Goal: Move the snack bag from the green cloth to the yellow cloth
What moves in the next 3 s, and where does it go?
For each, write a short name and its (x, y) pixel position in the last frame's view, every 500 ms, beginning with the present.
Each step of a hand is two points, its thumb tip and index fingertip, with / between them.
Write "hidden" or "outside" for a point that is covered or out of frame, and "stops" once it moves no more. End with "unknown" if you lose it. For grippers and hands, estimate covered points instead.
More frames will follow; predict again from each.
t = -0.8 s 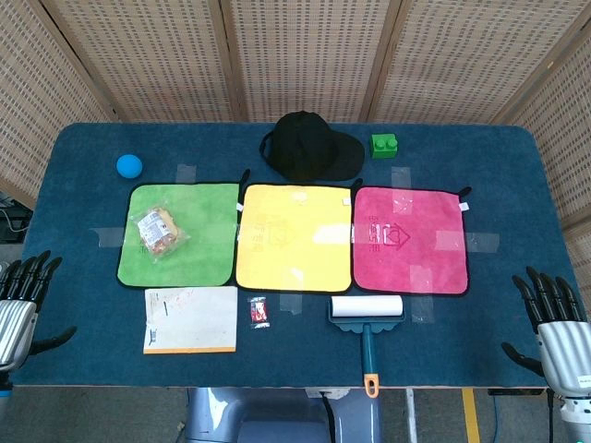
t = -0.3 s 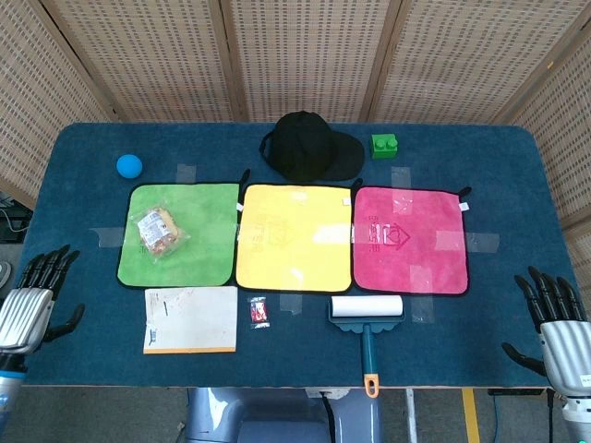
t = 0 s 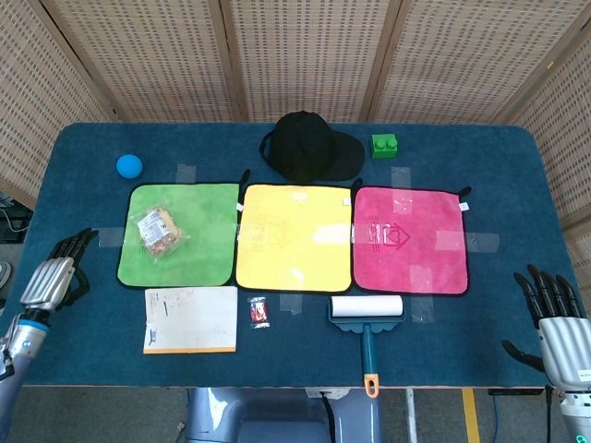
clear snack bag: (159, 231) (159, 231) (164, 230) (204, 230) (244, 232) (276, 237) (283, 240)
left robot hand: (78, 269)/(98, 231) (107, 243)/(123, 212) (142, 236)/(157, 206) (185, 234)/(201, 204) (229, 233)/(245, 204) (262, 236)/(280, 206) (254, 231)/(262, 192)
right robot hand: (502, 341)/(514, 273) (501, 341)/(513, 272) (505, 340)/(515, 270) (509, 338)/(522, 269) (514, 336)/(529, 268) stops

